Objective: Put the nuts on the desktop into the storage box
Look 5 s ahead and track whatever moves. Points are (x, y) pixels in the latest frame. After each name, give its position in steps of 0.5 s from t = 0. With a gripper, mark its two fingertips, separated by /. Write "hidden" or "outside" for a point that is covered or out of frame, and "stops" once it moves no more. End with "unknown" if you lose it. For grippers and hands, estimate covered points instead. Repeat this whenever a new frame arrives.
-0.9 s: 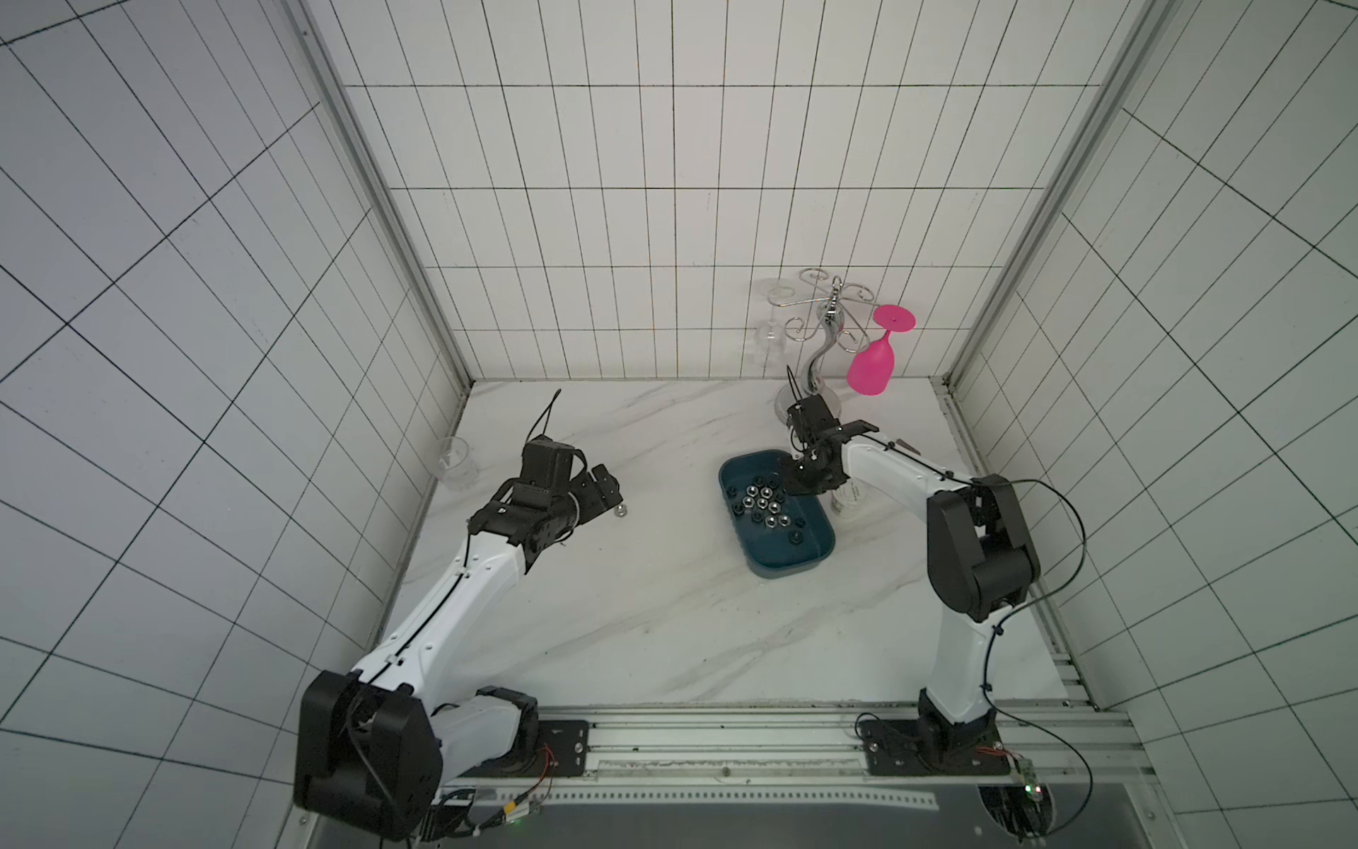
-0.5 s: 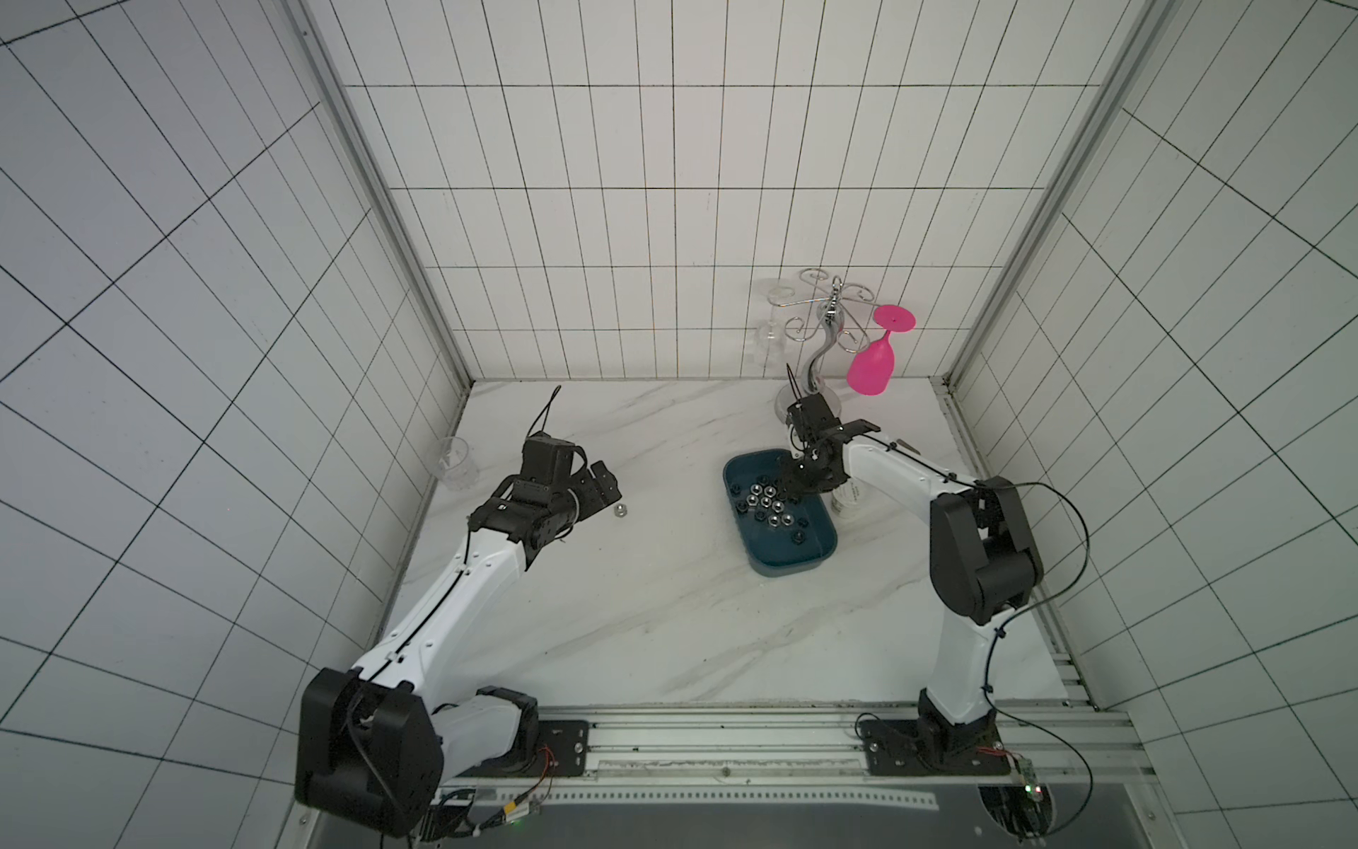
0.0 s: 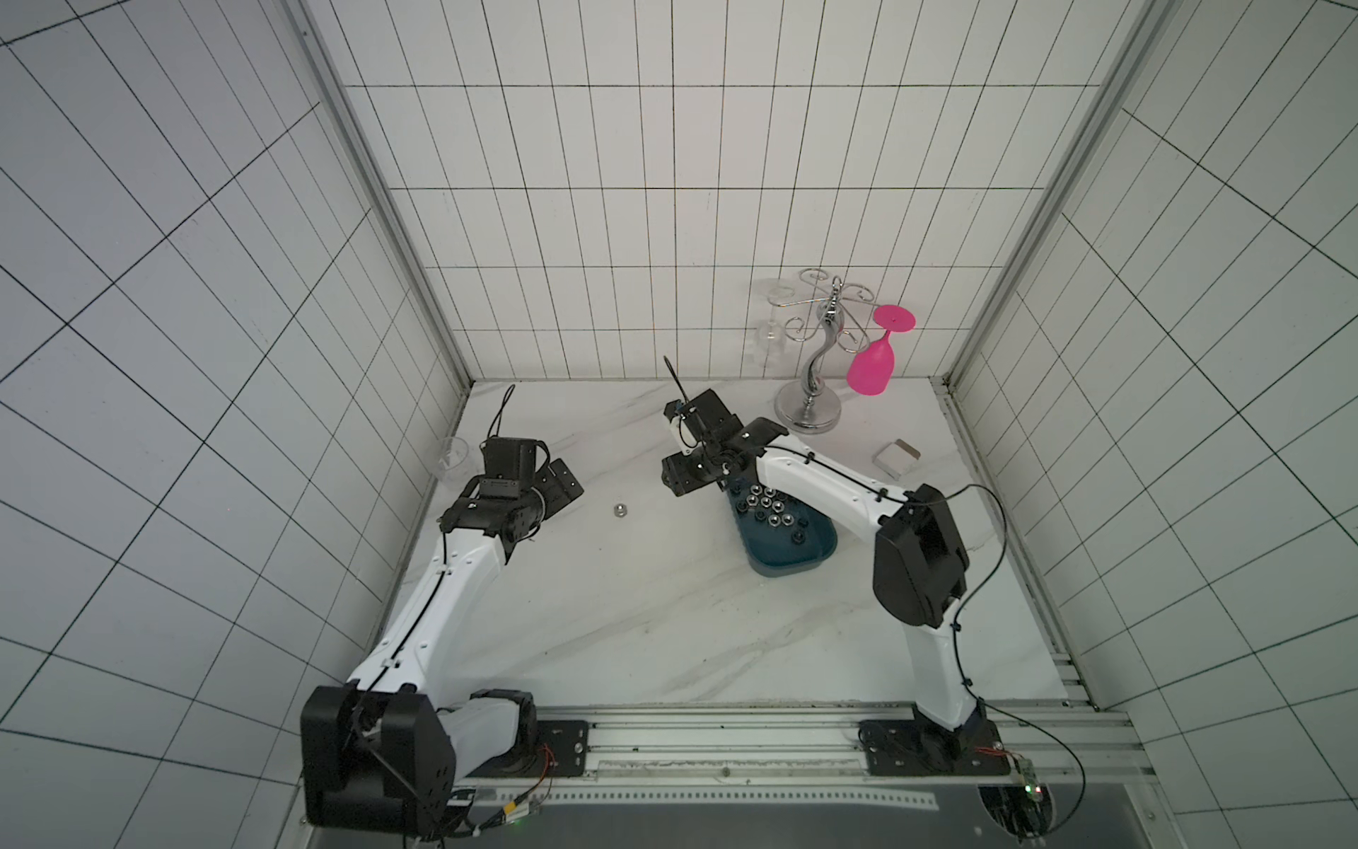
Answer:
small silver nut: (620, 509) hidden hidden hidden hidden hidden hidden (743, 484) stops
robot's left gripper: (527, 511)/(571, 479) (491, 520)/(537, 485) (488, 527)/(534, 492) (488, 530)/(535, 496) (517, 524)/(561, 491) (549, 515)/(592, 487) (539, 508)/(585, 480) (527, 486)/(576, 463) (506, 469)/(555, 452) (496, 486)/(545, 470) (509, 484)/(558, 473)
robot's right gripper: (667, 478)/(692, 468) (614, 507)/(639, 492) (612, 521)/(635, 504) (617, 513)/(625, 506) (672, 473)/(682, 468) (768, 480)/(779, 478) (747, 473)/(763, 470) (765, 460)/(794, 457) (874, 449)/(928, 459) (900, 487)/(953, 499) (885, 493)/(936, 501)

